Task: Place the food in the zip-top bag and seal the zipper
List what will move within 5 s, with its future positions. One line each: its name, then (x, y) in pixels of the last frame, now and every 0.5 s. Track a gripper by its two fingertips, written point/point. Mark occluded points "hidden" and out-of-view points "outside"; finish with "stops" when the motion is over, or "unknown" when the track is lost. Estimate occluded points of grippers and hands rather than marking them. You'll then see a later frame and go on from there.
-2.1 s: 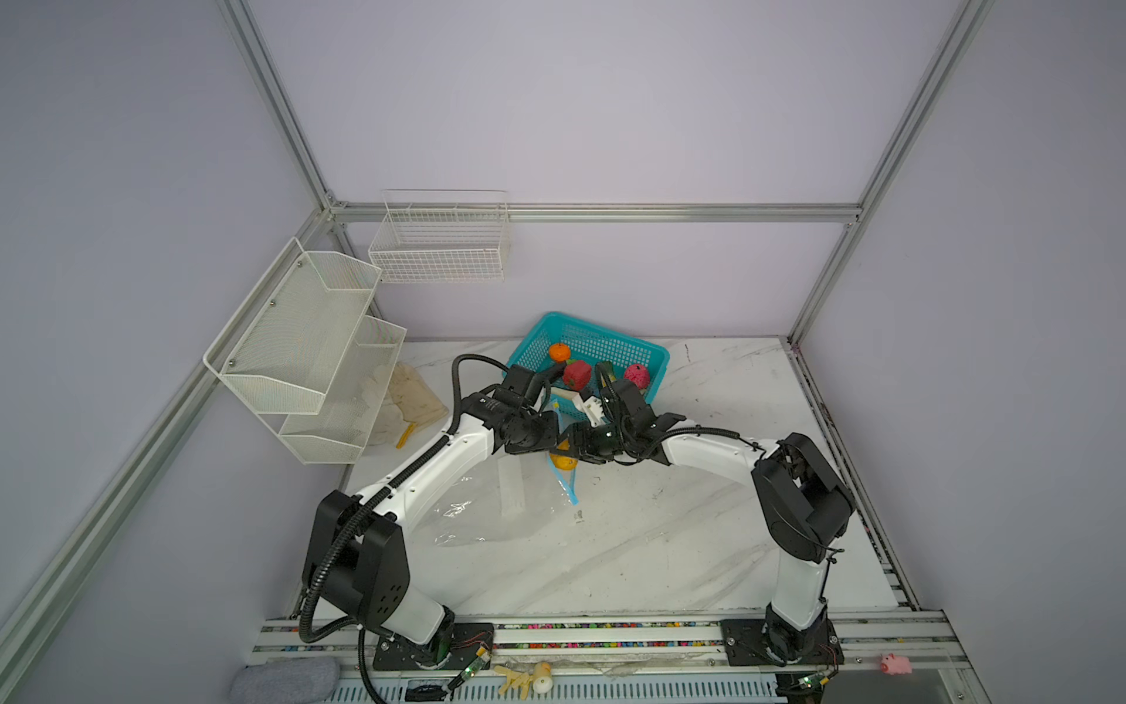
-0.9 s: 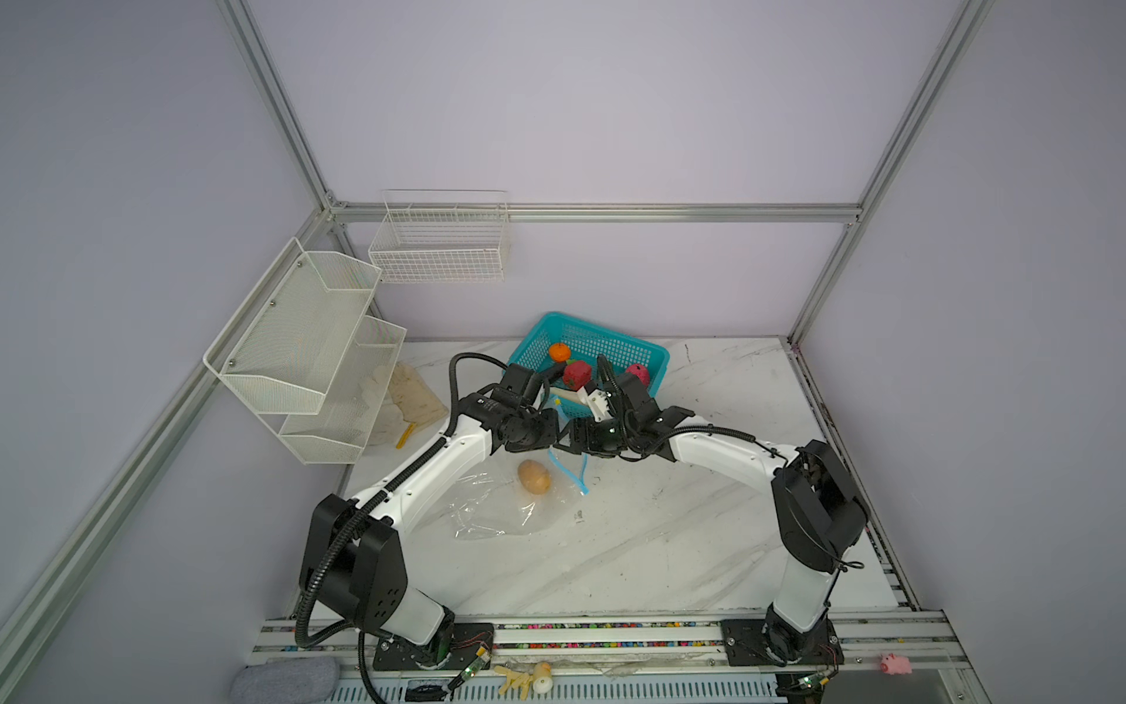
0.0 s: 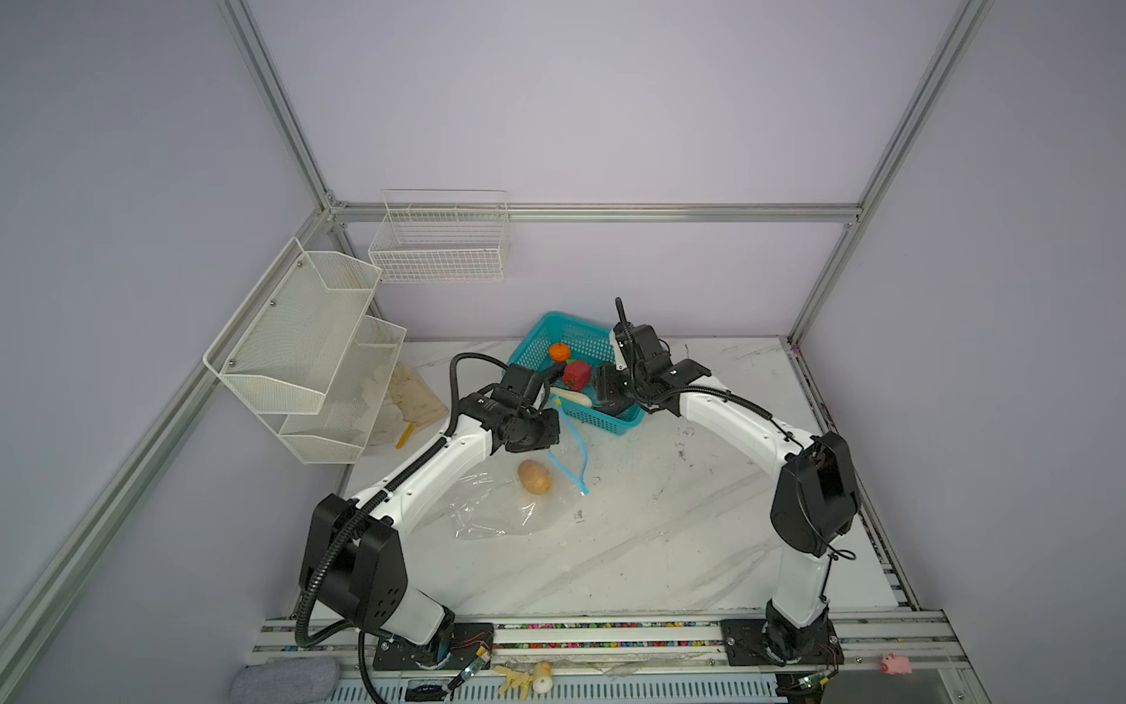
green and orange mango: (607, 380) (607, 384) (607, 384) (607, 385) (607, 385) (607, 384) (609, 373) (618, 388) (628, 404) (612, 432) (593, 451)
robot's right gripper: (594, 382)/(620, 380) (601, 385)/(624, 381) (600, 385)/(622, 381) (600, 382)/(621, 378) (602, 381)/(620, 378) (603, 379)/(618, 377) (604, 369)/(620, 367) (608, 364)/(625, 362) (621, 395)/(639, 393) (603, 438)/(619, 435) (584, 455)/(598, 451)

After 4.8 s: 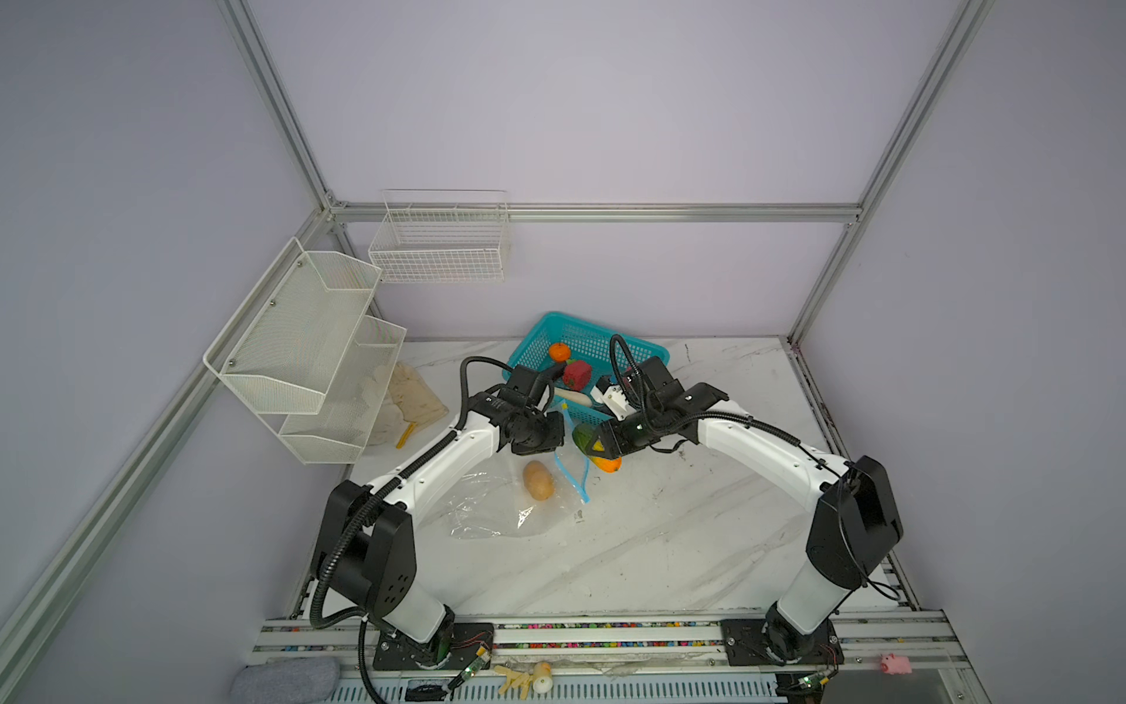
green and orange mango: (596, 447) (588, 456) (577, 453) (571, 450) (567, 450) (564, 451) stops
robot's right gripper: (589, 450)/(603, 446) (579, 459)/(592, 455) (564, 457)/(578, 452) (558, 449)/(572, 446) (555, 451)/(570, 447) (553, 451)/(571, 447) (555, 449)/(574, 445) (574, 422)/(596, 416) (592, 390)/(616, 384) (606, 384)/(630, 379) (616, 378)/(639, 373)

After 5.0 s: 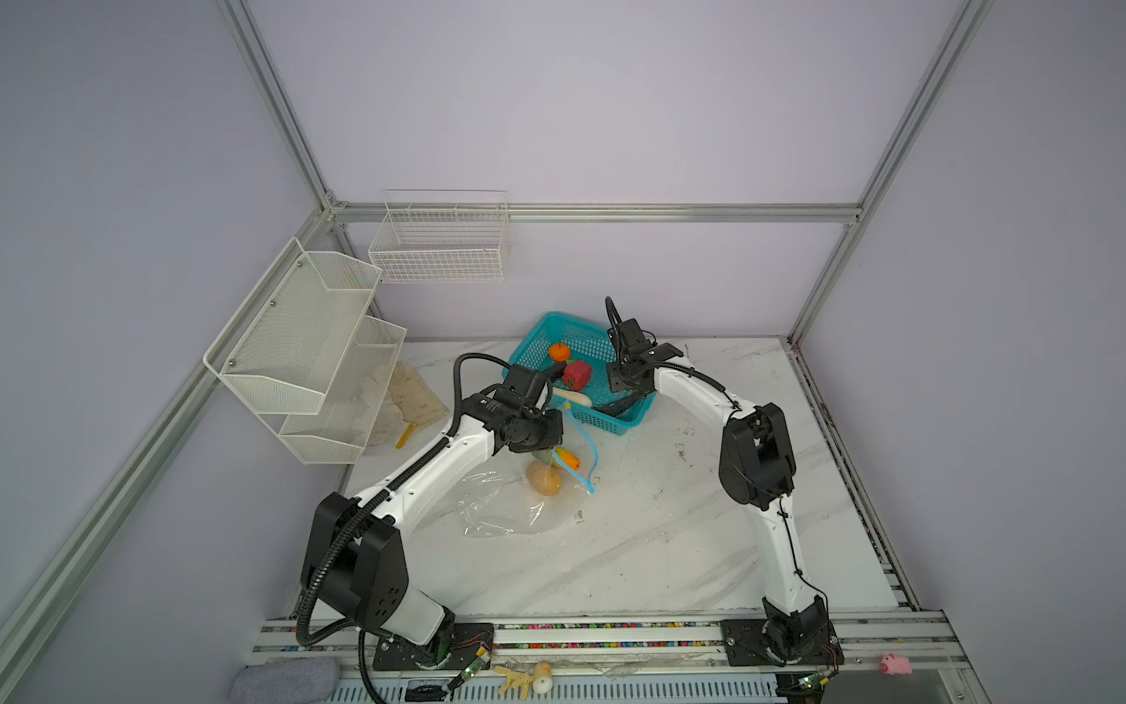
pink round fruit: hidden (635, 378) (635, 380) (635, 382) (634, 382) (630, 384) (625, 384) (623, 370) (609, 397) (594, 424) (582, 446)
robot's right gripper: (616, 378)/(639, 373) (618, 375)/(642, 370) (619, 372)/(645, 367) (621, 370)/(650, 364) (622, 373)/(651, 366) (616, 379)/(639, 376) (612, 378)/(634, 375) (610, 363)/(632, 360) (611, 372)/(633, 371) (590, 415)/(610, 413) (571, 438)/(590, 435)

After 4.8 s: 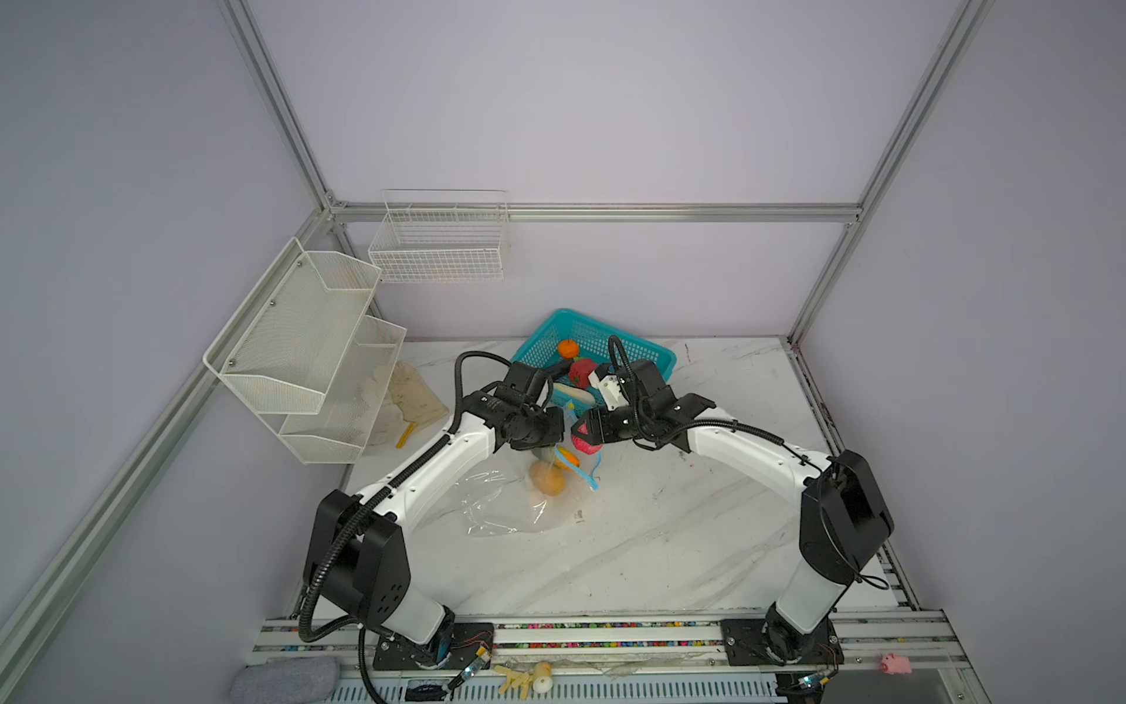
tan potato: (549, 477) (549, 477) (549, 477) (549, 477) (548, 477) (547, 477) (545, 477) (542, 477) (534, 477) (530, 479) (524, 488)
green and orange mango: (556, 454) (554, 454) (552, 454) (551, 454) (550, 454) (549, 454) (549, 454) (548, 454) (543, 452) (537, 452) (519, 460)
pink round fruit: (586, 440) (577, 455) (571, 466) (569, 471) (568, 471) (568, 469) (569, 468) (568, 468) (559, 467) (556, 472) (550, 473)
robot's right gripper: (574, 430)/(593, 427) (565, 448)/(583, 445) (560, 457)/(580, 453) (558, 456)/(582, 451) (558, 454)/(584, 448) (578, 435)/(604, 430) (596, 458)/(617, 459) (591, 459)/(605, 463) (590, 455)/(596, 457) (591, 454)/(593, 455) (584, 435)/(586, 435)

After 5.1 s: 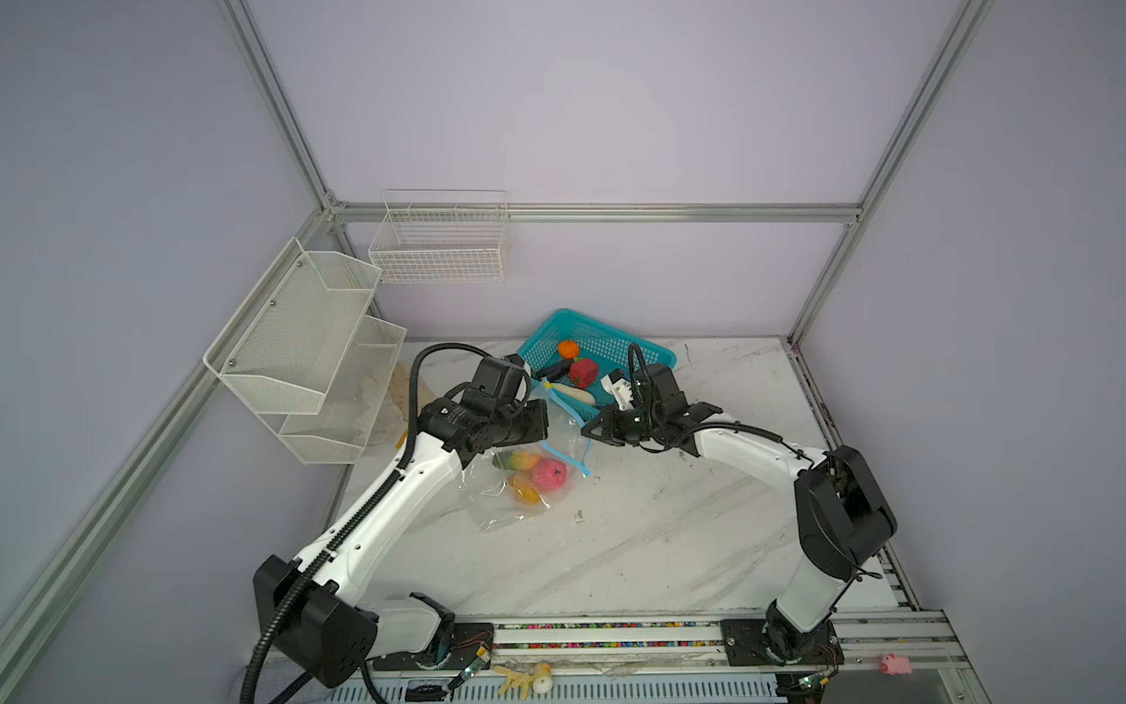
robot's right gripper: (582, 432)/(584, 433) (576, 436)/(578, 436) (572, 433)/(575, 434) (576, 434)/(580, 435) (588, 426)/(596, 428) (605, 390)/(620, 389) (594, 382)/(608, 377) (586, 390)/(603, 382) (570, 393)/(587, 382) stops

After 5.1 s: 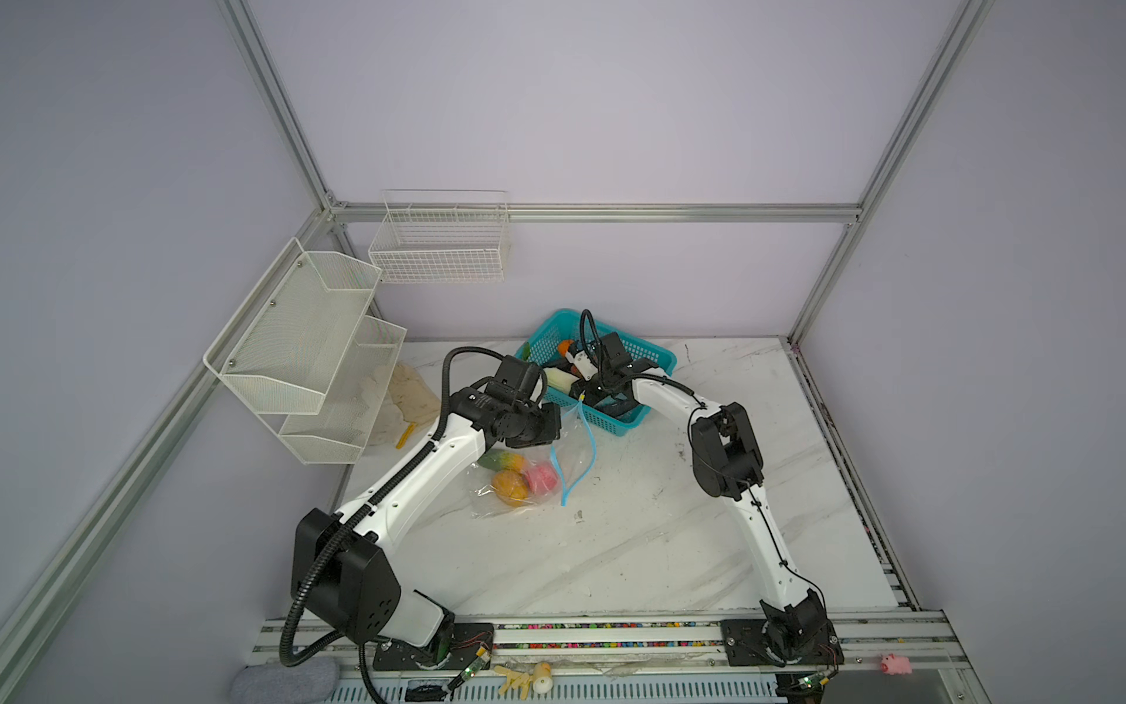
white radish with green leaves: (554, 375) (561, 363) (586, 373) (579, 385) (581, 385) (584, 389) (581, 389) (581, 389) (583, 387) (586, 382) (588, 378)
robot's right gripper: (570, 396)/(583, 388) (581, 384)/(596, 376) (601, 393)/(619, 390) (596, 401)/(619, 400) (600, 396)/(621, 383) (579, 390)/(593, 376) (570, 401)/(586, 382) (572, 402)/(591, 381) (576, 401)/(591, 384) (578, 394)/(591, 380) (578, 380)/(590, 368)

